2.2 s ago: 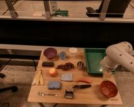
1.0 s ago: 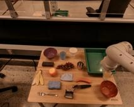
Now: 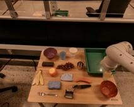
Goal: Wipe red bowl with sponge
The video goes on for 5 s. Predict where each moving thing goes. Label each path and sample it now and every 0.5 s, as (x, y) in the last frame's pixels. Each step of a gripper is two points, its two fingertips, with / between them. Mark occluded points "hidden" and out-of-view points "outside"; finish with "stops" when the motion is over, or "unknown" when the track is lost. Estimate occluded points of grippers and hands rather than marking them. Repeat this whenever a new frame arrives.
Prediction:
robot's right gripper: (105, 78)/(101, 63) (105, 78)/(101, 63) (105, 78)/(101, 63) (105, 78)/(101, 63) (101, 81)/(97, 65) (98, 83)/(93, 67) (91, 87)/(84, 70) (84, 89)/(77, 72) (79, 90)/(71, 73) (74, 90)/(67, 74) (70, 91)/(63, 75)

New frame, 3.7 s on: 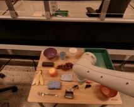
robot's right gripper: (82, 89)/(75, 73) (76, 90)/(69, 74) (72, 90)/(65, 74) (69, 91)/(62, 75) (66, 92)/(59, 76) (65, 92)/(58, 76) (64, 90)/(57, 75) (62, 89)/(56, 75) (60, 89)/(55, 75) (58, 89)/(53, 76) (58, 90)/(52, 77)

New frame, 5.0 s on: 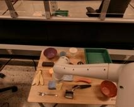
blue sponge: (54, 85) (55, 85) (55, 86) (55, 86) (55, 86) (55, 86) (55, 86) (55, 87) (55, 87) (57, 84) (65, 78)
robot's right gripper: (58, 90)/(52, 77) (58, 90)/(52, 77) (58, 90)/(53, 78) (59, 90)/(53, 78) (59, 91)/(53, 79) (59, 90)/(54, 80) (58, 88)/(55, 83) (57, 86)/(56, 84) (58, 87)/(56, 83) (58, 83)/(58, 82) (68, 77)/(68, 76)

